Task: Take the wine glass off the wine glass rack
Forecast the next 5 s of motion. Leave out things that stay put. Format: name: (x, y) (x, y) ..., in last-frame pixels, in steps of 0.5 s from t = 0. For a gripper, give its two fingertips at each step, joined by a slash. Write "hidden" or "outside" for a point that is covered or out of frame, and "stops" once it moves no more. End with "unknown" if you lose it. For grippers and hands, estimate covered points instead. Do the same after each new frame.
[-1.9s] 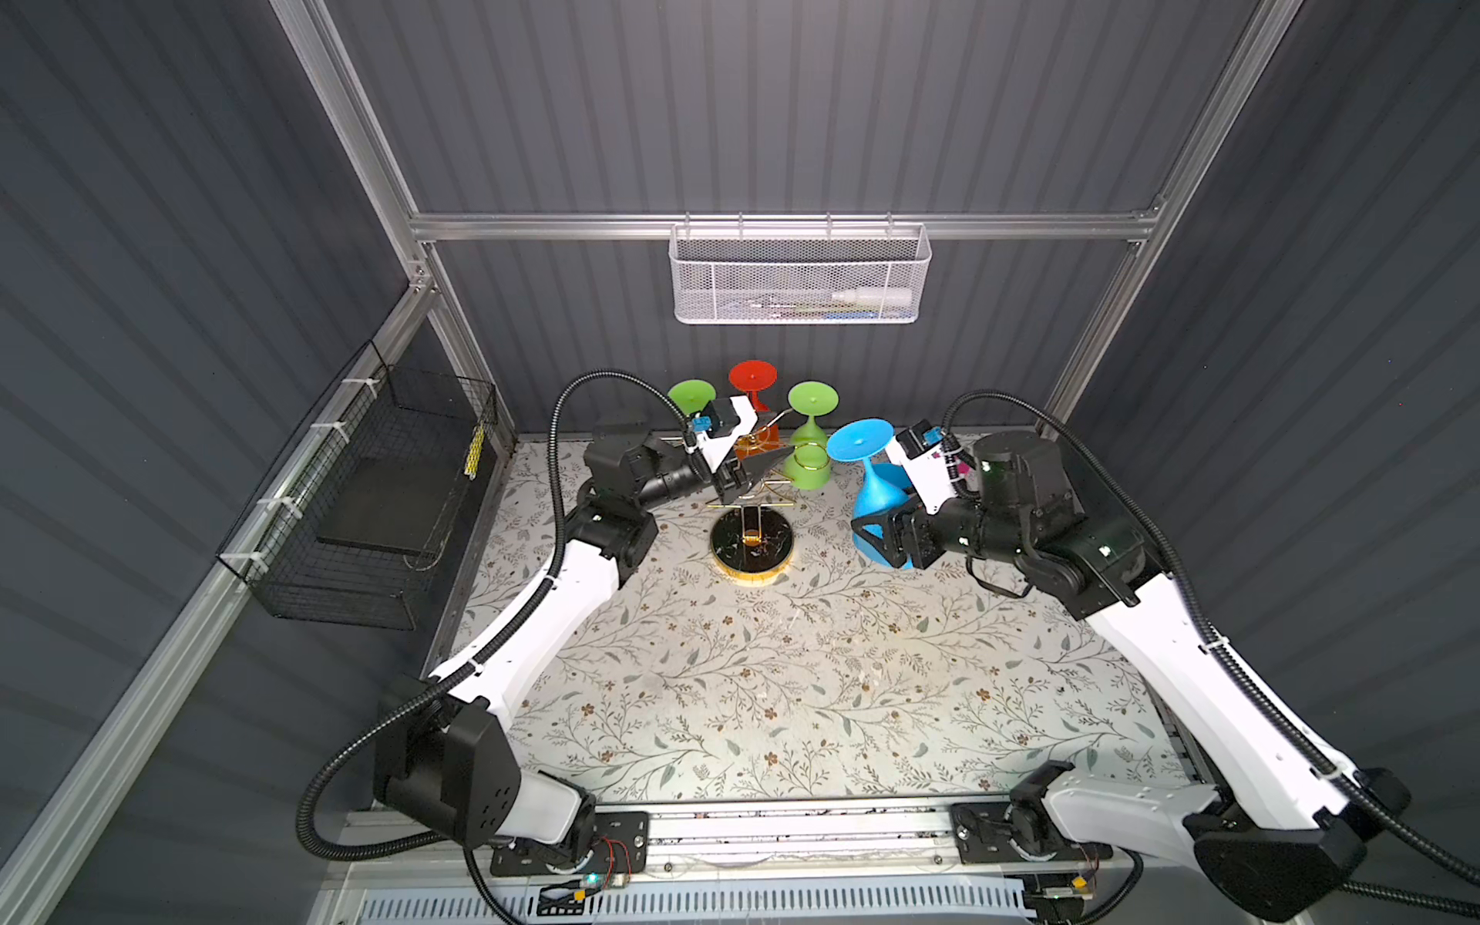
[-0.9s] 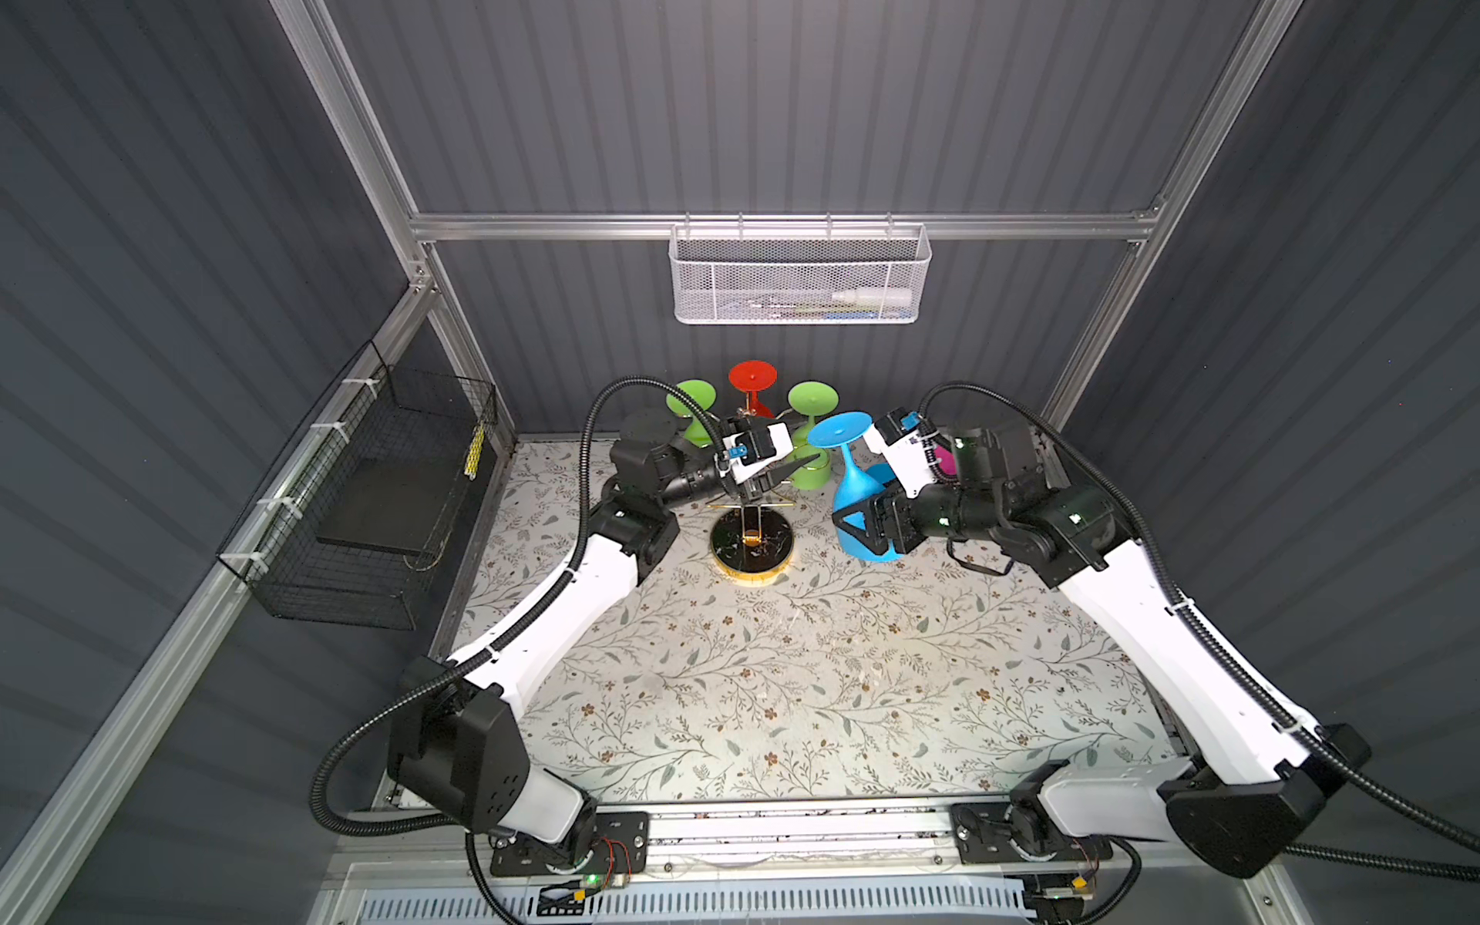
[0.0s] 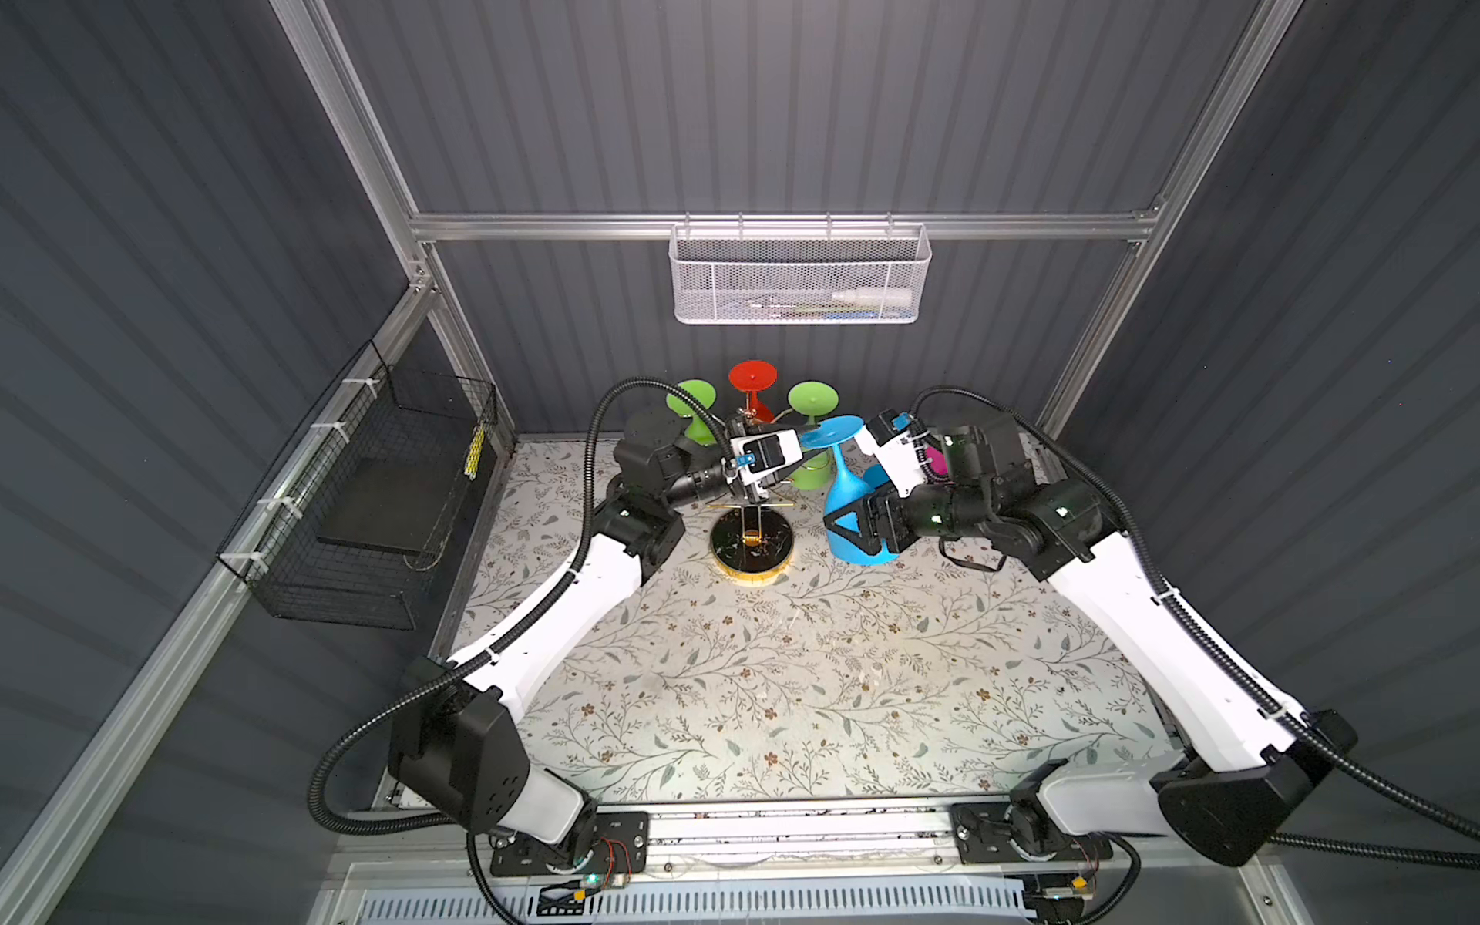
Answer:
blue plastic wine glass: (856, 495) (856, 495) (857, 475) (849, 441) (832, 423) (834, 423) (833, 423) (873, 417) (959, 454) (1041, 553) (1018, 538)
robot's left gripper: (821, 429)/(827, 448) (821, 431)/(823, 437) (813, 425)/(814, 428) (775, 418)/(777, 419) (758, 418)/(759, 419) (764, 420)/(765, 420) (761, 419)/(762, 420) (746, 415)/(768, 423) (674, 388)/(730, 400) (645, 396)/(710, 408) (623, 406)/(690, 414)
robot's right gripper: (825, 517)/(855, 498) (824, 518)/(854, 500) (820, 511)/(859, 488) (892, 478)/(932, 459) (919, 462)/(944, 455) (887, 442)/(907, 440) (874, 429)/(878, 429) (883, 429)/(884, 429) (1021, 441)/(1022, 441) (1081, 557)/(1081, 558) (1056, 544)/(1057, 545)

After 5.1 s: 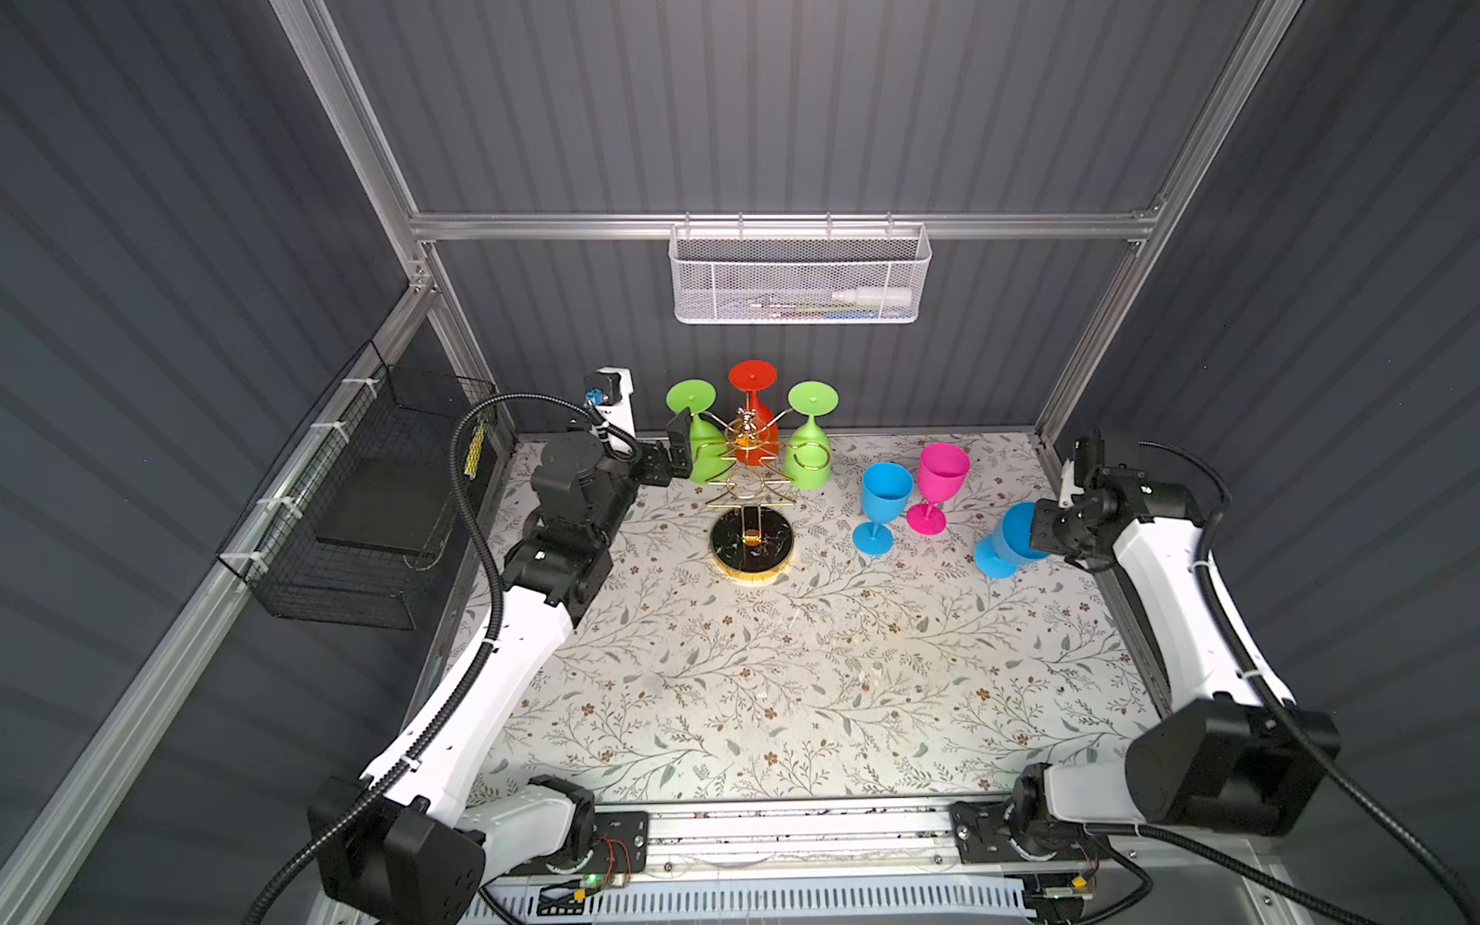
blue plastic wine glass: (1015, 536) (1008, 483) stops
robot's left gripper: (620, 407)/(688, 413) (595, 432)/(664, 431) (582, 442)/(652, 438) (551, 451)/(614, 433) (568, 450)/(606, 428) (616, 419)/(634, 401) (660, 403)/(682, 390) (666, 411)/(685, 400) (667, 404)/(678, 398) (669, 394)/(673, 392) (671, 384)/(672, 383)
robot's right gripper: (1054, 535)/(1054, 536) (1045, 477)/(1045, 477) (1035, 476)/(1035, 476) (1021, 477)/(1036, 479) (1014, 446)/(1059, 460) (972, 474)/(1011, 488) (959, 473)/(997, 485) (956, 473)/(992, 485) stops

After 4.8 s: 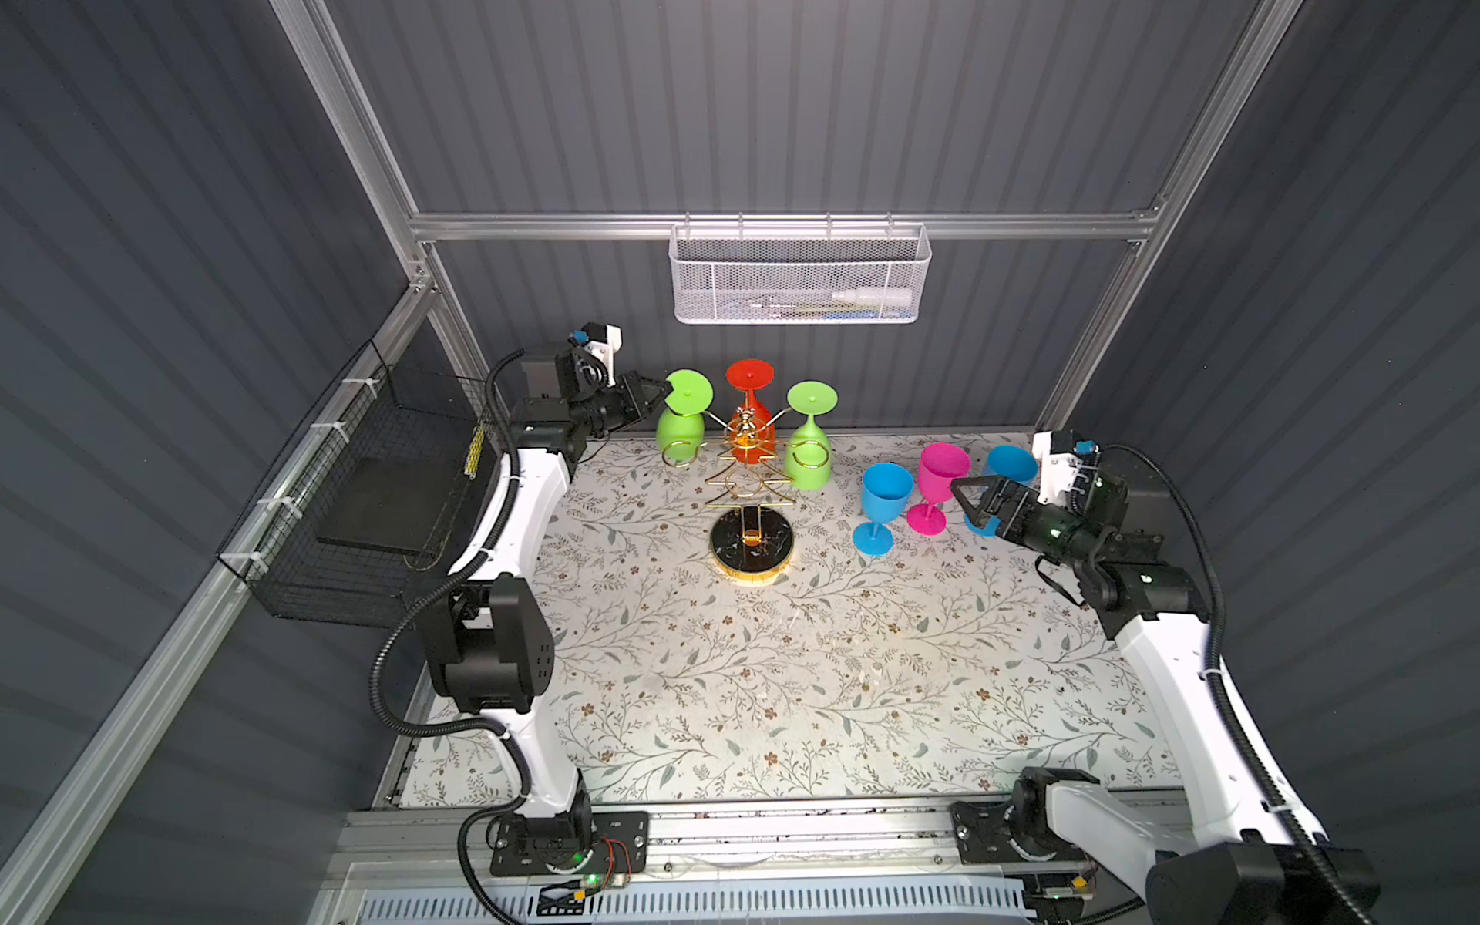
green plastic wine glass: (682, 416) (686, 414) (689, 412) (696, 416) (708, 419) (710, 402) (689, 391) (634, 370) (608, 354) (622, 349) (694, 368)
robot's left gripper: (669, 388)/(671, 387) (676, 383)/(677, 382) (681, 383)/(681, 383) (688, 389)/(688, 388) (697, 390)/(697, 389) (697, 377)/(697, 377) (676, 365)/(677, 364) (617, 347)/(617, 346) (581, 333)/(582, 333) (583, 328)/(583, 328) (657, 337)/(657, 336)
robot's right gripper: (952, 483)/(989, 495) (952, 484)/(988, 496) (952, 482)/(988, 494) (951, 482)/(986, 494) (952, 482)/(987, 494) (952, 483)/(988, 494) (954, 484)/(990, 494) (953, 485)/(990, 494) (954, 482)/(992, 489) (934, 471)/(973, 466) (899, 465)/(939, 441)

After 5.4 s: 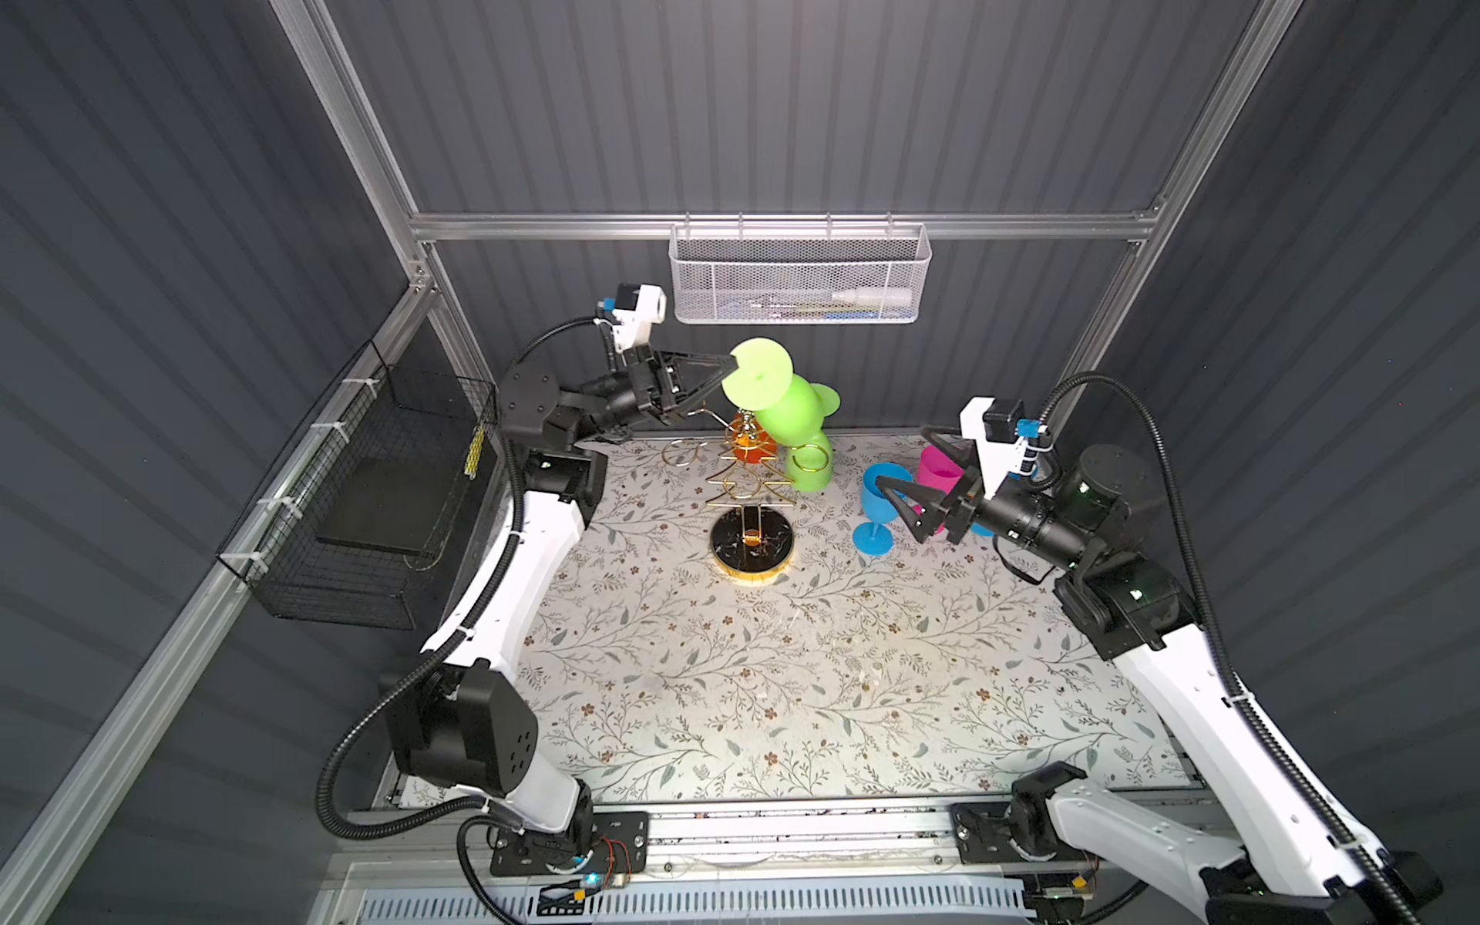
green plastic wine glass: (775, 393) (819, 416) (826, 419) (823, 414) (821, 410) (843, 419) (880, 445) (894, 473) (877, 477) (860, 482) (850, 487)
robot's left gripper: (734, 363)/(734, 362) (776, 379)/(775, 379) (780, 381)/(780, 380) (781, 379)/(780, 379) (781, 377)/(780, 376) (787, 378)/(780, 369) (782, 370)/(789, 370) (781, 391)/(799, 419) (793, 403)/(806, 433) (803, 408)/(814, 437) (812, 413)/(820, 437)
robot's right gripper: (876, 481)/(919, 430) (844, 493)/(884, 429) (817, 460)/(859, 399) (803, 449)/(846, 392) (805, 441)/(839, 397) (825, 447)/(861, 405) (859, 489)/(896, 458) (875, 516)/(913, 496) (852, 503)/(889, 487) (837, 504)/(871, 488) (829, 507)/(862, 493)

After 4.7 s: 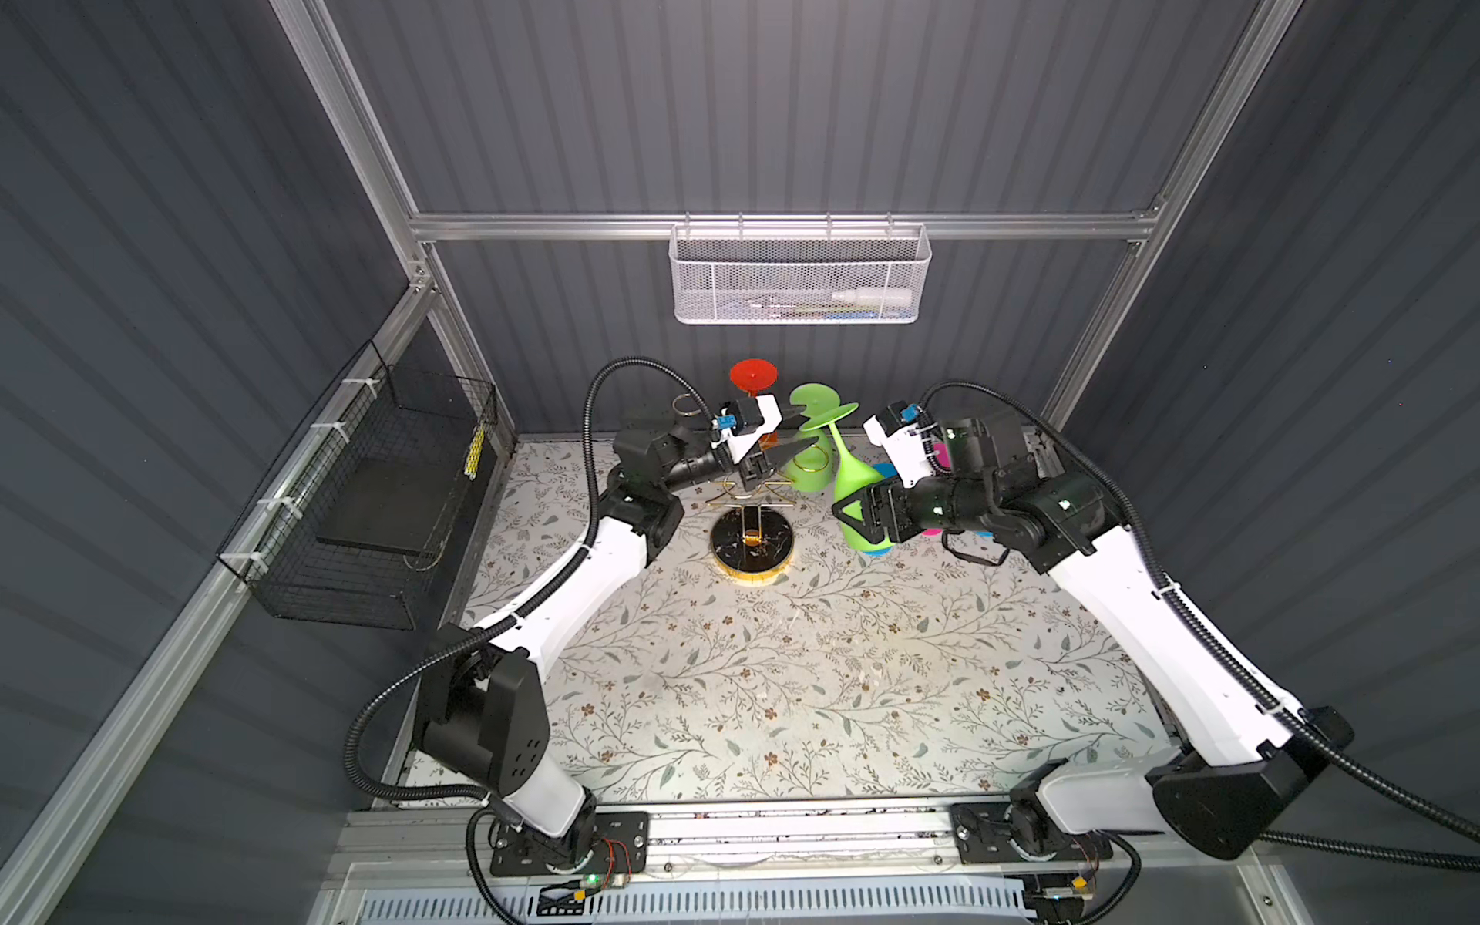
green plastic wine glass: (856, 486) (848, 487) (848, 478) (853, 446) (849, 433) (845, 425) (840, 427) (874, 420) (951, 497) (935, 547) (914, 571)
robot's left gripper: (807, 409)/(818, 438) (813, 415)/(820, 434) (812, 418)/(814, 422) (788, 404)/(790, 405) (777, 400)/(778, 401) (776, 402)/(777, 403) (773, 405)/(774, 406) (734, 390)/(772, 410) (654, 385)/(724, 400) (610, 407)/(685, 415) (601, 413)/(676, 420)
robot's right gripper: (833, 506)/(867, 491) (823, 511)/(855, 496) (821, 503)/(858, 488) (859, 481)/(900, 466) (917, 471)/(950, 463) (883, 448)/(905, 446) (880, 437)/(880, 437) (910, 430)/(910, 430) (1006, 500)/(1007, 500) (968, 561)/(968, 561) (941, 554)/(941, 554)

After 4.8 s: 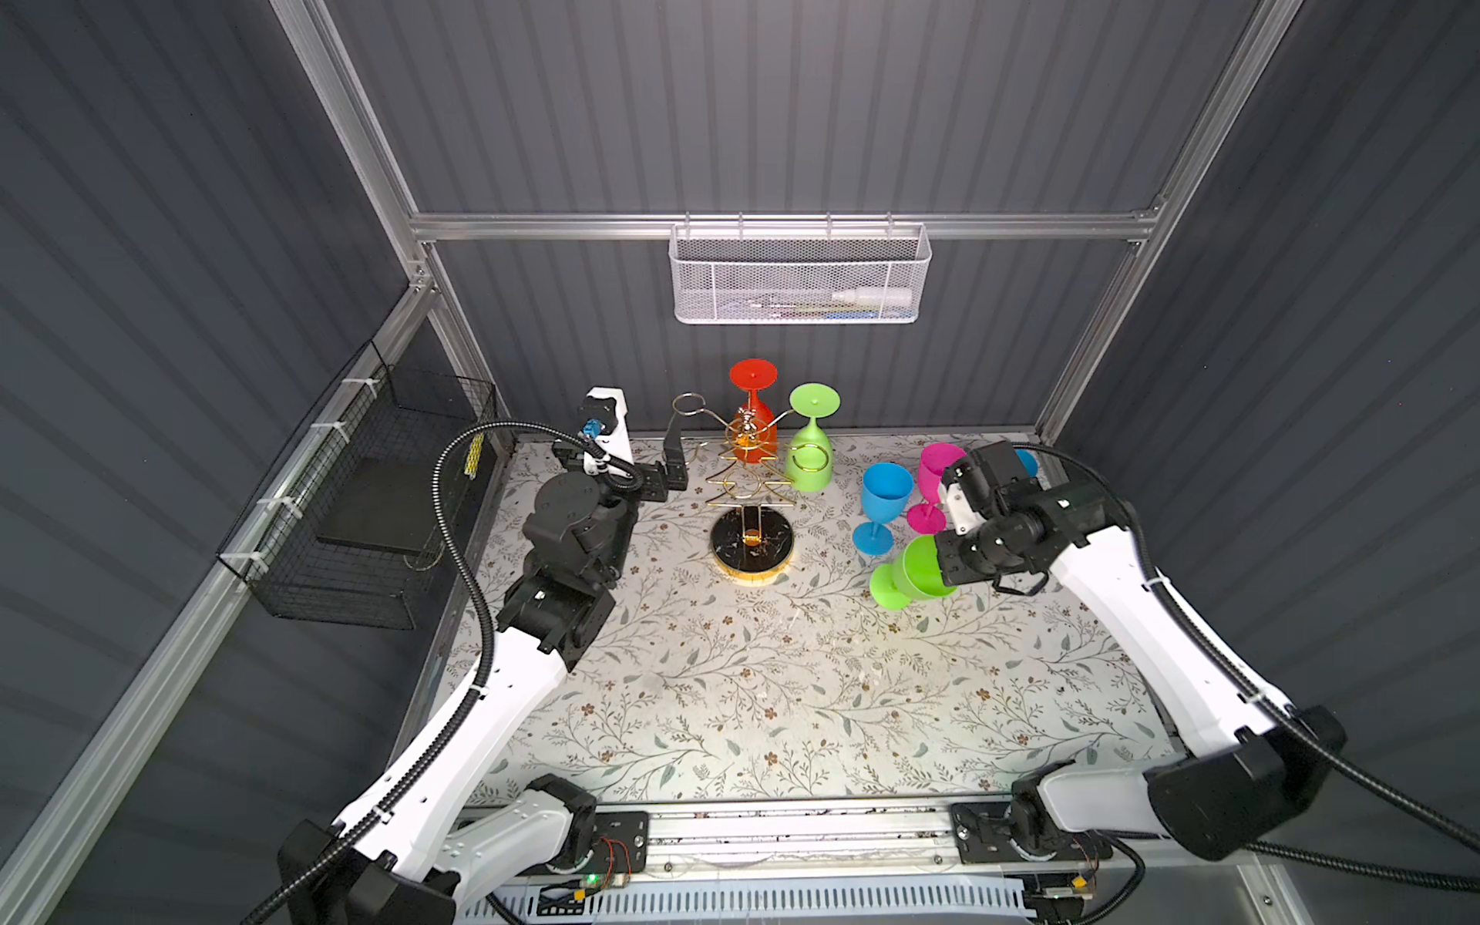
robot's right gripper: (947, 562)/(948, 562) (936, 546)/(937, 546) (932, 544)/(933, 544) (919, 536)/(941, 532) (900, 464)/(937, 466) (859, 418)/(883, 431) (834, 392)/(854, 406) (820, 396)/(831, 404) (824, 395)/(827, 398) (823, 391)/(823, 391) (819, 386)/(819, 386)

